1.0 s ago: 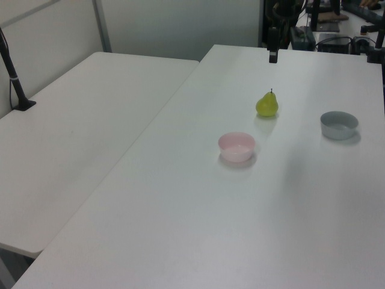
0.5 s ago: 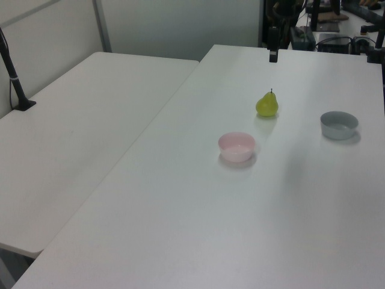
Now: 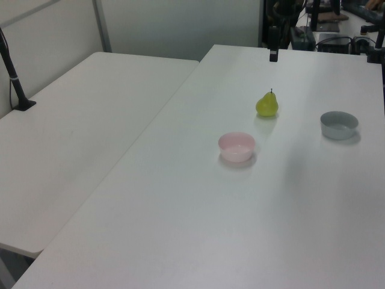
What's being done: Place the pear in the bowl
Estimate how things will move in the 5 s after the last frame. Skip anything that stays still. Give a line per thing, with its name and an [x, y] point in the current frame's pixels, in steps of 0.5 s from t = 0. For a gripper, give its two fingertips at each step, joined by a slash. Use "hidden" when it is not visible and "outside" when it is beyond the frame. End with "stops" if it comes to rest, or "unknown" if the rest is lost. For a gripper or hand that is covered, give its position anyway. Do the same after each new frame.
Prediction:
green pear: [267, 105] [267, 105] [267, 105] [267, 105] [267, 105] [267, 105] [267, 104] [267, 100] [270, 76] [272, 56] [254, 84]
gripper: [280, 48]/[273, 61] [288, 36]/[284, 48] [287, 38]/[283, 49] [276, 68]/[272, 81] [275, 87]/[271, 100] [272, 96]/[268, 109] [270, 99]/[267, 109] [270, 97]/[267, 107] [272, 76]/[269, 85] [275, 50]/[272, 59] [256, 77]/[253, 88]

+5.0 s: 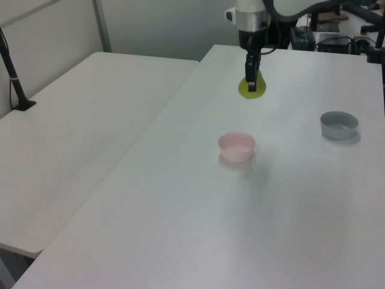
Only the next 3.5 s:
green pear: [253, 85] [242, 105] [237, 129] [237, 140] [239, 141] stops
gripper: [255, 78]/[253, 90] [245, 99]/[242, 111] [240, 123]/[238, 135] [239, 133]/[237, 146] [239, 132]/[236, 146] [239, 121]/[235, 138] [257, 68]/[251, 84] [276, 41]/[271, 54]

